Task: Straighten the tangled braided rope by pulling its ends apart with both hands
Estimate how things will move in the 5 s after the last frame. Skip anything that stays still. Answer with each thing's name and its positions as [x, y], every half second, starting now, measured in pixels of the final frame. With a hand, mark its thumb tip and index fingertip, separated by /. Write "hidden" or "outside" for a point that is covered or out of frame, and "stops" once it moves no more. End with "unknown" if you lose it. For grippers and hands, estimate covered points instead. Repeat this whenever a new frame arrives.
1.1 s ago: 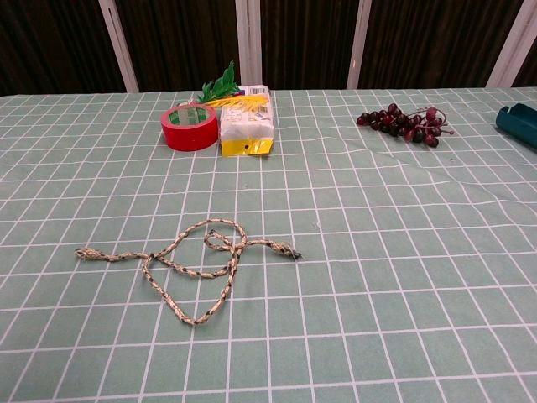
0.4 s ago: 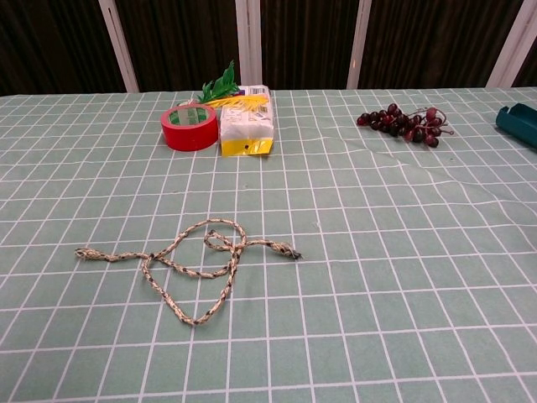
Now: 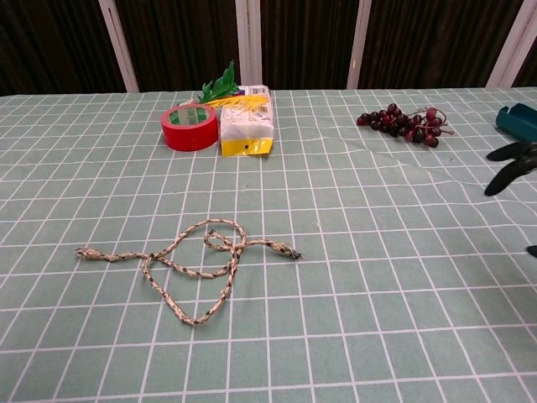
braided rope: [197, 262] [197, 262] [197, 262] [197, 262] [197, 262] [197, 262] [202, 260] [217, 260] [222, 260] stops
left robot hand: outside outside outside outside outside outside outside outside [38, 227]/[55, 200] [97, 252]/[106, 234] [113, 263]/[119, 249]
right robot hand: [528, 249]/[487, 194] [372, 279]/[356, 247] [320, 264]/[312, 239] [298, 261]/[294, 238] [289, 259]/[288, 242] [287, 258]/[289, 252] [310, 233]/[311, 227] [353, 219]/[354, 214] [366, 217]/[368, 212] stops

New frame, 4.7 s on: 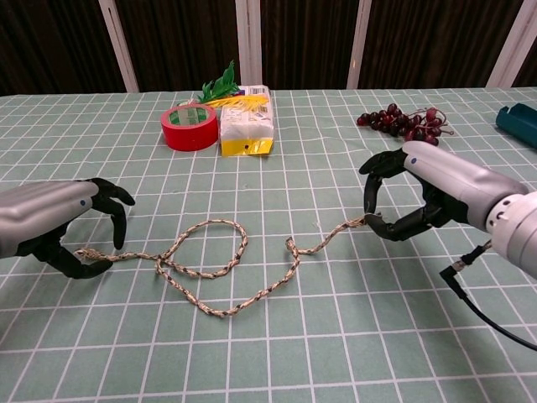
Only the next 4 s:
braided rope: [224, 260] [225, 260] [227, 259] [237, 254] [256, 215] [270, 217] [274, 214] [277, 202] [277, 209]
left robot hand: [111, 263]/[118, 248] [115, 263]/[120, 250] [117, 263]/[117, 256] [112, 241]/[112, 235] [21, 184]/[22, 177] [3, 198]/[4, 191] [0, 201]/[1, 194] [0, 208]/[0, 201] [0, 225]/[0, 218]
right robot hand: [368, 217]/[369, 212] [370, 217]/[373, 212] [372, 216]/[374, 211] [389, 202]/[391, 197] [503, 161]/[504, 156] [535, 163]/[535, 157] [535, 166]/[535, 160] outside outside

